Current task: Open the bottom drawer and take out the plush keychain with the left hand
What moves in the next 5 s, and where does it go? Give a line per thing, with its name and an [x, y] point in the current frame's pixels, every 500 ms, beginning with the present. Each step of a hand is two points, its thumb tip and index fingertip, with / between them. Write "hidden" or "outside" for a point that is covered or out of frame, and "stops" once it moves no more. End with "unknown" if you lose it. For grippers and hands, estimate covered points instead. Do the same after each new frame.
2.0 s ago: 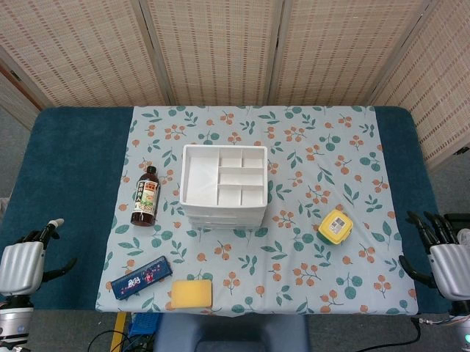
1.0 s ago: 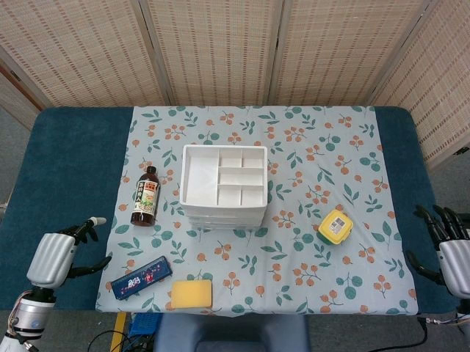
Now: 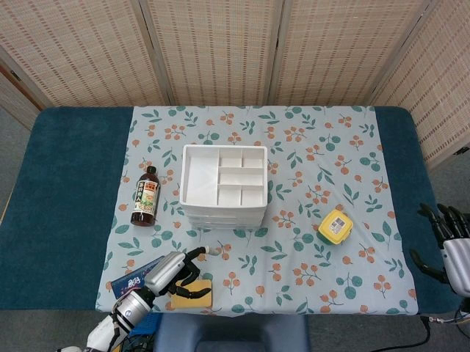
left robot hand: [210, 290]/[218, 252] [222, 273]/[220, 242] [234, 263]/[231, 235] [242, 260]/[234, 236] [245, 256]/[235, 234] [245, 250]/[234, 231] [243, 245]/[230, 230] [241, 241]/[228, 229] [240, 238]/[229, 228] [238, 235]/[229, 228] [237, 233]/[229, 227]
right robot hand: [411, 250]/[421, 204] [410, 249]/[419, 204] [409, 249]/[419, 204] [411, 249]/[421, 204] [414, 251]/[426, 205] [417, 252]/[429, 206] stops

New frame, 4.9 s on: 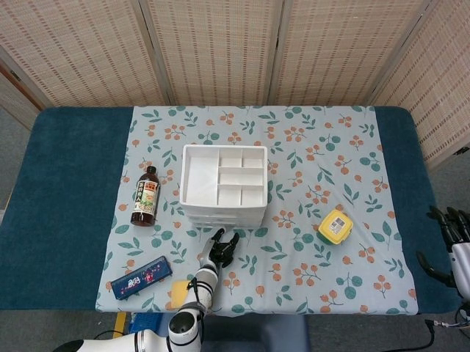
clear plastic drawer: [225, 210] [225, 210] [225, 210] [226, 209] [227, 210] [227, 212] [227, 216] [227, 217] [220, 216] stops
left robot hand: [237, 233]/[229, 227] [237, 232]/[230, 227] [237, 231]/[230, 227] [236, 230]/[231, 226] [236, 230]/[232, 227] [236, 233]/[232, 231] [234, 238]/[230, 236] [231, 243]/[225, 241] [221, 248]/[211, 237] [217, 250]/[203, 227] [214, 254]/[207, 226]

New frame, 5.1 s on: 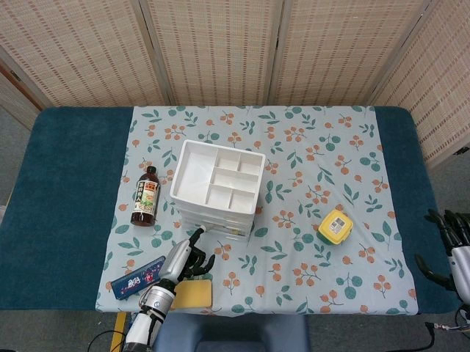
clear plastic drawer: [218, 216] [218, 216] [218, 216] [218, 218] [215, 228] [213, 240] [212, 244] stops
brown plush keychain: hidden hidden hidden hidden [210, 226] [209, 236] [208, 240] stops
left robot hand: [214, 255]/[208, 227] [210, 253]/[207, 225] [207, 250]/[207, 224] [206, 252]/[210, 229] [205, 257]/[209, 239] [203, 268]/[208, 251] [203, 274]/[210, 253] [206, 269]/[217, 246] [212, 256]/[224, 241] [227, 243]/[208, 230] [223, 239]/[203, 227]
right robot hand: [416, 255]/[429, 210] [418, 255]/[430, 210] [419, 255]/[432, 211] [420, 256]/[433, 211] [421, 256]/[434, 211] [422, 257]/[435, 212] [424, 257]/[436, 212] [425, 257]/[438, 212] [426, 258]/[440, 213] stops

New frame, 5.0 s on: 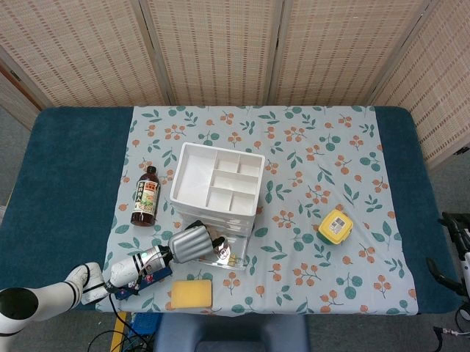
brown plush keychain: [208, 240] [208, 240] [208, 240] [208, 240] [206, 243] [203, 245] [195, 246] [168, 235] [136, 235] [125, 240] [124, 241]
left robot hand: [223, 239]/[203, 227] [221, 238]/[202, 226] [221, 239]/[203, 227] [218, 239]/[203, 228] [215, 240]/[202, 229] [213, 239]/[199, 230] [205, 233]/[190, 233] [172, 221]/[159, 234] [137, 219]/[128, 232] [119, 236]/[120, 206] [80, 251]/[71, 210]
right robot hand: [428, 258]/[443, 213] [430, 258]/[444, 213] [431, 259]/[445, 214] [431, 259]/[445, 214] [432, 259]/[446, 214] [432, 258]/[445, 214] [430, 258]/[444, 212] [427, 256]/[442, 211] [425, 256]/[439, 211] [426, 258]/[440, 213] [412, 260]/[420, 215]

